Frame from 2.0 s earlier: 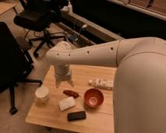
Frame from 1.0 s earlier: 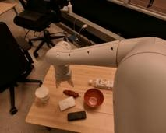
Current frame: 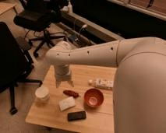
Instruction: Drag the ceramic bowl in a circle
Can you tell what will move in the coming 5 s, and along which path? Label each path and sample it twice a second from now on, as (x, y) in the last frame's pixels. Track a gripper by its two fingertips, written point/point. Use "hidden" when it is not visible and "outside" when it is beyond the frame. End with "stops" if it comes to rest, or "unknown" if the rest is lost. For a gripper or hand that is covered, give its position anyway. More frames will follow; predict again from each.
robot's right gripper: (59, 87)/(75, 85) (60, 87)/(76, 86) (71, 88)/(86, 88) (83, 90)/(97, 91) (96, 93)/(112, 96) (98, 96)/(115, 99) (96, 96)/(112, 97) (92, 94)/(106, 92) (93, 91)/(106, 86) (97, 92)/(110, 87) (99, 95)/(110, 91)

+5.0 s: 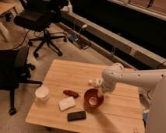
red ceramic bowl: (94, 98) (95, 96) (101, 91) (113, 90) (121, 96) (124, 106) (118, 119) (99, 121) (87, 113) (86, 98) (95, 87)
plastic water bottle: (102, 84) (102, 84) (103, 83) (103, 81) (103, 81) (103, 81) (103, 81) (103, 81) (103, 81) (103, 81) (104, 79)
black rectangular block: (77, 116) (77, 116) (77, 116) (77, 116) (77, 116) (77, 116) (77, 116) (76, 116) (74, 114) (73, 112) (73, 111)
white sponge: (67, 104) (67, 104) (67, 104) (67, 104) (67, 104) (67, 104) (67, 104) (67, 104) (66, 103) (64, 103) (63, 102)
robot's right gripper: (99, 95)/(110, 91) (101, 96)/(105, 94) (106, 89)/(107, 89) (117, 89)/(118, 89) (129, 94)/(130, 94) (134, 103)/(135, 102) (124, 113)/(125, 112) (107, 117)/(107, 116) (92, 107)/(93, 106) (89, 97)/(90, 96) (100, 83)/(100, 82)

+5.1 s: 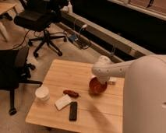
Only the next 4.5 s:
red ceramic bowl: (98, 85) (113, 86) (124, 97) (124, 108) (124, 120) (109, 123) (96, 124) (88, 114) (86, 103) (91, 91)
robot's right gripper: (101, 83)/(102, 82) (117, 82)/(118, 82) (130, 90)/(131, 90) (136, 107)/(137, 106) (131, 117)/(132, 116) (118, 120)/(119, 119) (104, 117)/(105, 116) (95, 109)/(96, 108) (90, 97)/(91, 96) (93, 86)/(93, 86)

